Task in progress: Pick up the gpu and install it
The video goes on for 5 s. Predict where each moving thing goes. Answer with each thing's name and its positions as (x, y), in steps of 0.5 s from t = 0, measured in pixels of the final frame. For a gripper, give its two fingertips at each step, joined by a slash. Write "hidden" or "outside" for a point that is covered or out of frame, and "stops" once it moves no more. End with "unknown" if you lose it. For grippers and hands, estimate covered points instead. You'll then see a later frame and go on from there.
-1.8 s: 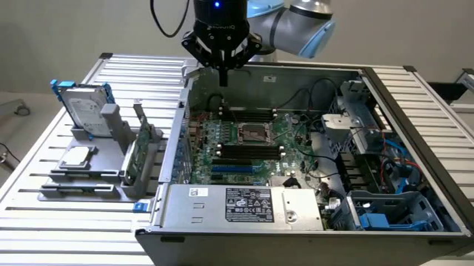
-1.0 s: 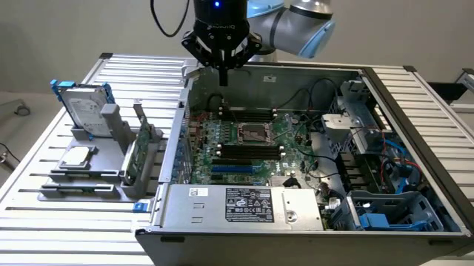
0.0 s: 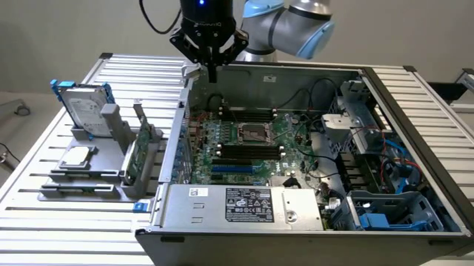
gripper: (213, 79)/(213, 79) (205, 78)/(205, 77) (197, 76)/(197, 76) (189, 74)/(189, 74) (180, 73)/(179, 73) (170, 70)/(169, 70) (160, 68)/(160, 68) (149, 67)/(149, 67) (138, 67)/(138, 67) (131, 71)/(131, 71) (128, 76)/(127, 76)

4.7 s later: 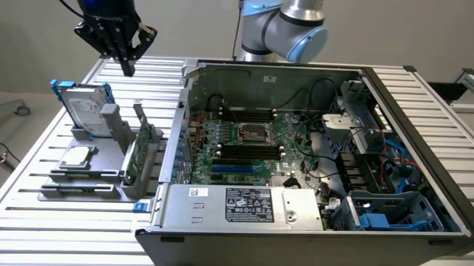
gripper: (130, 73)/(129, 73) (127, 78)/(126, 78) (125, 81)/(125, 81) (123, 84)/(123, 84) stops

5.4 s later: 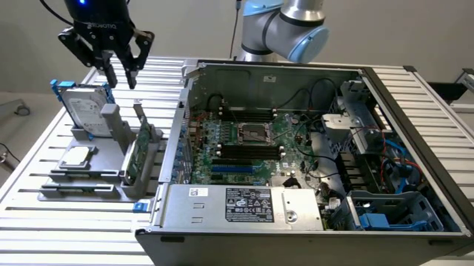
gripper: (127, 86)/(120, 86) (141, 84)/(103, 82) (146, 81)/(96, 79) (144, 82)/(99, 80) (131, 86)/(115, 86) (123, 86)/(123, 86) (133, 86)/(113, 85) (144, 82)/(99, 81) stops

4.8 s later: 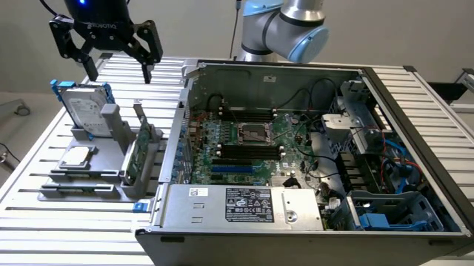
gripper: (146, 81)/(97, 79) (146, 81)/(97, 79) (143, 86)/(102, 85) (142, 92)/(104, 90) (137, 99)/(108, 98) (135, 106)/(109, 105) (136, 110)/(110, 109) (137, 114)/(111, 114) (138, 118)/(113, 117) (138, 122)/(113, 121) (138, 125)/(114, 124)

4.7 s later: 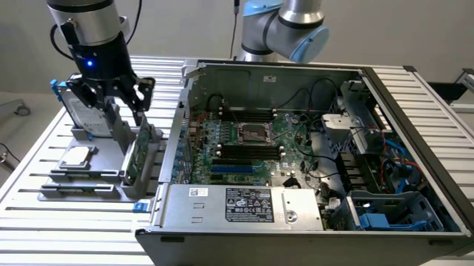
gripper: (138, 123)/(114, 122) (138, 127)/(115, 125) (139, 130)/(116, 129) (140, 134)/(117, 132) (141, 137)/(118, 136) (142, 140)/(119, 139) (143, 143)/(121, 141) (142, 144)/(120, 143) (143, 147)/(121, 146) stops

